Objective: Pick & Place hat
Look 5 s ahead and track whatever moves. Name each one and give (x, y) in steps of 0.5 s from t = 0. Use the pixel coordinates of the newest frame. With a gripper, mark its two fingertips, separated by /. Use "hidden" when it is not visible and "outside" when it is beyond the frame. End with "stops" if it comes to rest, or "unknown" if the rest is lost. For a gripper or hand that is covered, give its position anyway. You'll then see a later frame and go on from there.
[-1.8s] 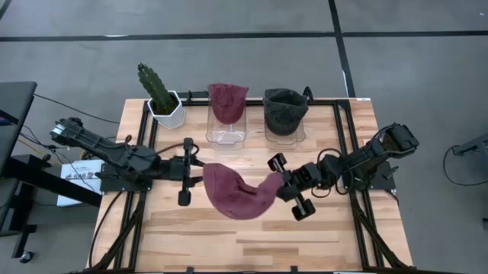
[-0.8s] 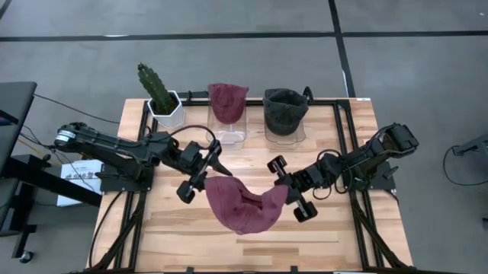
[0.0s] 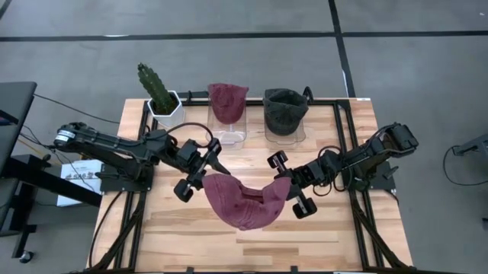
maroon baseball cap: (246, 203) (236, 202) (240, 198) (236, 185) (235, 165) (236, 188) (236, 188) (235, 179) (234, 170) (233, 153) (229, 128)
robot's left gripper: (230, 178)/(224, 187) (230, 179)/(224, 188) (227, 183)/(224, 186) (222, 184)/(222, 184) (206, 183)/(205, 183) (206, 202)/(205, 202) (206, 202)/(206, 202) (206, 202)/(206, 202) (208, 199)/(205, 203) (197, 172)/(194, 181) (190, 162)/(188, 170)
robot's right gripper: (270, 188)/(270, 187) (266, 191)/(266, 191) (261, 188)/(261, 187) (253, 193)/(249, 183) (263, 180)/(259, 160) (276, 198)/(271, 177) (261, 199)/(256, 179) (246, 196)/(243, 186) (243, 179)/(243, 179) (240, 140)/(240, 140) (231, 115)/(231, 115)

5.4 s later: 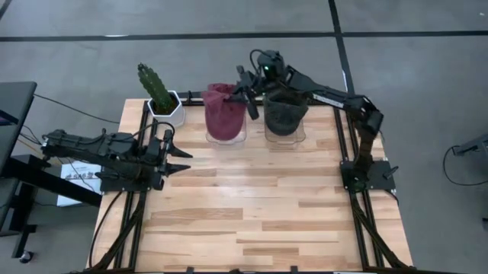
robot's left gripper: (193, 157)/(191, 166) (194, 157)/(193, 166) (194, 157)/(193, 166) (194, 157)/(193, 166) (194, 157)/(193, 166) (194, 157)/(193, 166) (194, 157)/(193, 166) (190, 155)/(189, 164) (183, 154)/(182, 162) (188, 158)/(187, 165) (191, 161)/(190, 168)
robot's right gripper: (223, 101)/(223, 101) (222, 98)/(222, 98) (225, 102)/(225, 102) (220, 108)/(220, 108) (221, 108)/(221, 106) (223, 110)/(222, 101) (231, 109)/(230, 99) (253, 132)/(249, 122) (281, 151)/(278, 138) (298, 166)/(297, 155) (302, 177)/(300, 165)

